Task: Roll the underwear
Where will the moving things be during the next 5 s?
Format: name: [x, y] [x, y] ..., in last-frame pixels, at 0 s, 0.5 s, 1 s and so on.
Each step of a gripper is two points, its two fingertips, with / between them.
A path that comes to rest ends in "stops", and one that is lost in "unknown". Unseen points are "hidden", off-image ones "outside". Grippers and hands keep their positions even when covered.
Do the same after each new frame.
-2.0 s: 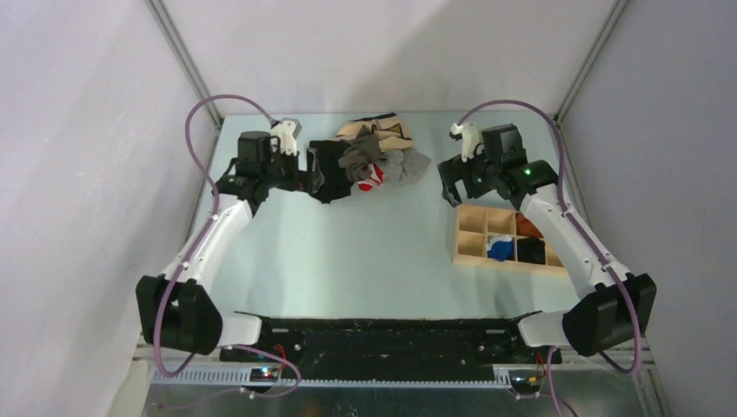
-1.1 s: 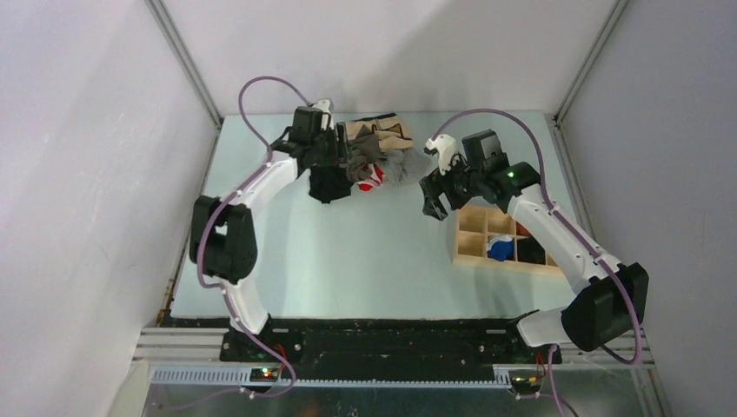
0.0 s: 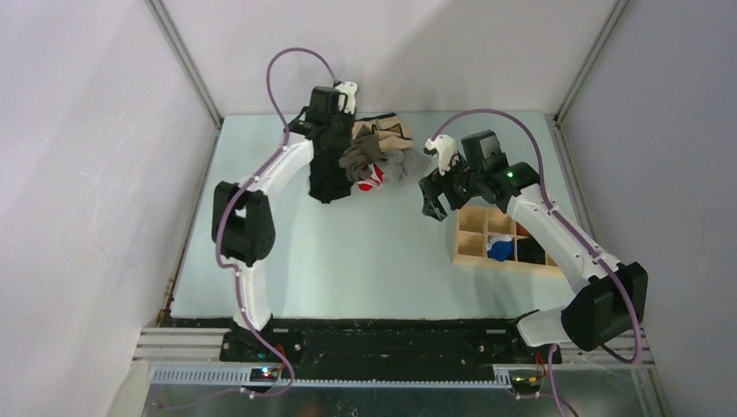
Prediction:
olive-gray boxer briefs with beige waistband: [362, 152] [362, 152] [362, 152] [354, 141] [342, 173] [331, 218] [329, 223] [329, 223] [329, 223] [329, 223] [344, 226]
robot's left gripper: [352, 135]/[352, 135] [348, 131]/[365, 138] [357, 154]/[358, 154] [352, 119]/[352, 119] [327, 182]/[327, 182] [304, 179]/[322, 179] [288, 228]/[311, 226] [286, 232]/[311, 229] [270, 228]/[297, 223] [263, 209]/[289, 203] [264, 207]/[289, 201]
robot's right gripper: [424, 212]/[443, 192] [422, 213]/[442, 195] [423, 214]/[444, 196] [423, 214]/[444, 196] [423, 214]/[444, 197] [423, 216]/[443, 199] [399, 233]/[409, 213] [357, 236]/[370, 225] [350, 245]/[362, 231] [349, 246]/[355, 233] [374, 229]/[374, 229]

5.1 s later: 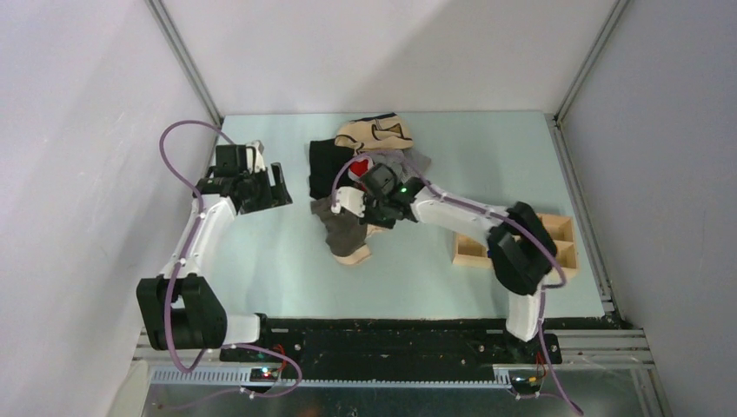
olive-gray boxer briefs with beige waistband: [347, 227] [386, 219] [362, 250] [360, 255] [360, 255] [360, 255] [360, 255] [369, 187] [366, 174] [364, 213] [334, 243]
robot's left gripper: [264, 207]/[289, 201] [270, 178]/[294, 174] [287, 183]/[308, 181] [309, 177]/[327, 175] [373, 180]/[384, 187] [383, 211]/[392, 221] [384, 224]/[385, 226] [381, 159]/[381, 159] [366, 139]/[366, 139] [354, 149]/[354, 149] [312, 218]/[312, 218]
robot's right gripper: [377, 221]/[377, 221] [385, 179]/[385, 179] [360, 213]/[351, 196] [409, 191]/[431, 179] [430, 222]/[451, 223] [445, 220]/[464, 226] [446, 220]/[465, 226] [430, 211]/[449, 210] [420, 201]/[439, 192] [400, 221]/[411, 205] [383, 230]/[396, 223]

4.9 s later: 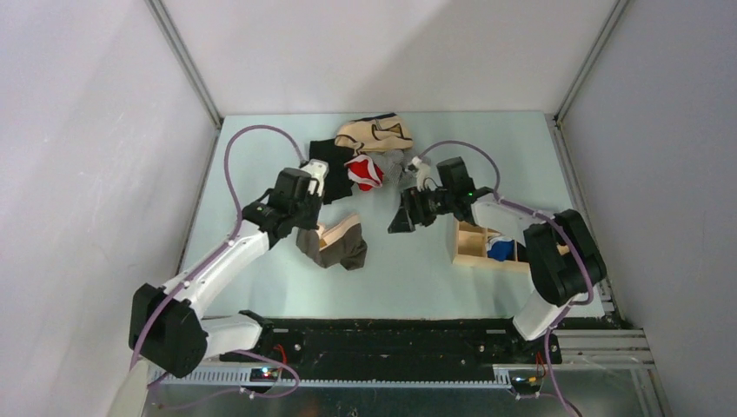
olive-gray boxer briefs with beige waistband: [334, 243] [334, 243] [334, 243] [334, 233] [332, 207] [339, 182] [356, 224] [365, 244] stops
robot's left gripper: [316, 215]/[316, 215] [307, 218]/[307, 218] [307, 217]/[307, 217] [307, 217]/[307, 217] [300, 213]/[300, 213] [285, 158]/[285, 158] [302, 189]/[302, 189] [307, 212]/[318, 207] [287, 218]/[302, 211] [311, 241]/[311, 241] [307, 255]/[307, 255]
robot's right gripper: [388, 230]/[402, 223] [361, 220]/[374, 216] [353, 222]/[359, 219] [350, 220]/[353, 219] [354, 210]/[354, 210] [385, 136]/[385, 136] [401, 206]/[401, 206] [405, 207]/[406, 207] [420, 184]/[430, 182] [406, 243]/[406, 242] [413, 256]/[414, 255]

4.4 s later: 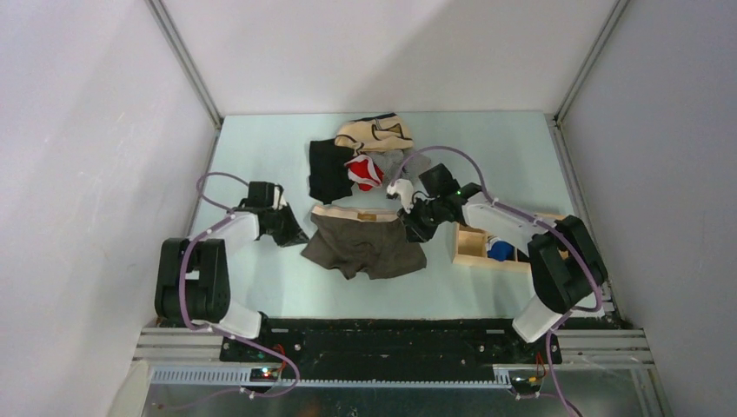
robot's left gripper: [308, 240]/[308, 240] [311, 248]/[311, 248] [292, 277]/[292, 277] [319, 226]/[328, 224] [316, 193]/[336, 190] [325, 204]/[335, 203] [328, 206]/[328, 206] [303, 212]/[306, 212] [288, 214]/[293, 212] [304, 257]/[304, 257] [296, 260]/[296, 260]
robot's right gripper: [406, 240]/[407, 239] [412, 253]/[412, 252] [419, 278]/[421, 275] [423, 229]/[434, 223] [410, 215]/[432, 213] [415, 220]/[434, 219] [419, 227]/[423, 226] [404, 220]/[412, 220] [420, 219]/[428, 214] [413, 261]/[413, 260] [418, 272]/[419, 270]

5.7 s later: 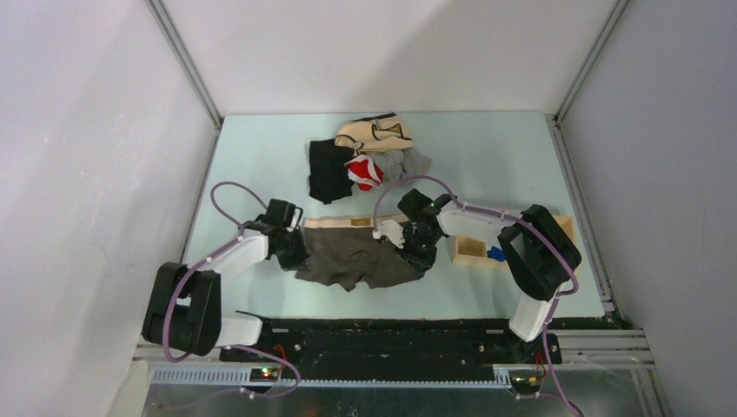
robot's left gripper: [308, 268]/[308, 268] [299, 279]/[299, 279] [294, 279]/[294, 279] [293, 241]/[309, 235] [304, 214]/[311, 212] [309, 213]/[309, 213] [317, 213]/[317, 213] [300, 214]/[316, 211] [312, 224]/[314, 223] [312, 217]/[312, 217] [315, 210]/[315, 210]
robot's right gripper: [418, 273]/[418, 272] [419, 273]/[419, 272] [429, 278]/[431, 271] [438, 263]/[447, 256] [422, 238]/[430, 232] [404, 221]/[408, 218] [406, 225]/[410, 222] [405, 226]/[410, 223] [404, 226]/[409, 223] [402, 220]/[410, 213] [336, 243]/[334, 227]

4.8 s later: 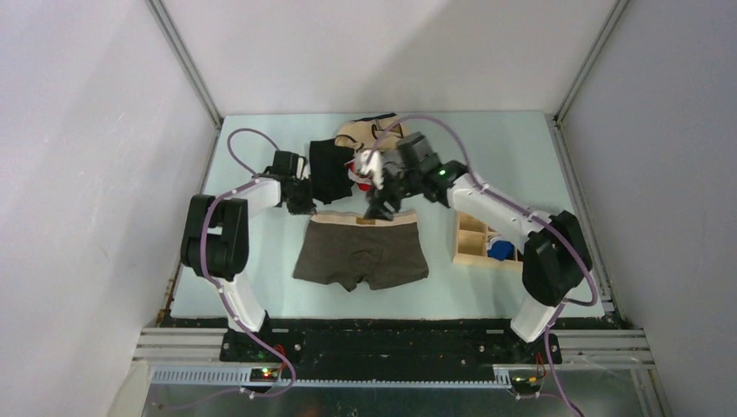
olive-gray boxer briefs with beige waistband: [362, 249] [359, 249] [356, 247] [354, 245] [352, 244] [350, 244] [352, 241] [363, 237] [371, 234] [375, 236] [375, 238]
robot's left gripper: [315, 212]/[315, 212] [311, 211]/[311, 211] [307, 212]/[307, 212] [302, 215]/[302, 215] [302, 215]/[302, 215] [300, 206]/[300, 206] [305, 188]/[305, 188] [337, 177]/[337, 177] [359, 171]/[359, 171] [385, 179]/[385, 179] [390, 189]/[390, 189]
robot's right gripper: [365, 217]/[366, 201] [312, 268]/[309, 255] [291, 272]/[287, 258] [290, 283]/[286, 270] [291, 281]/[289, 275] [284, 274]/[284, 274] [288, 253]/[288, 253] [322, 242]/[322, 242] [350, 241]/[350, 241] [364, 242]/[364, 242] [380, 250]/[380, 250]

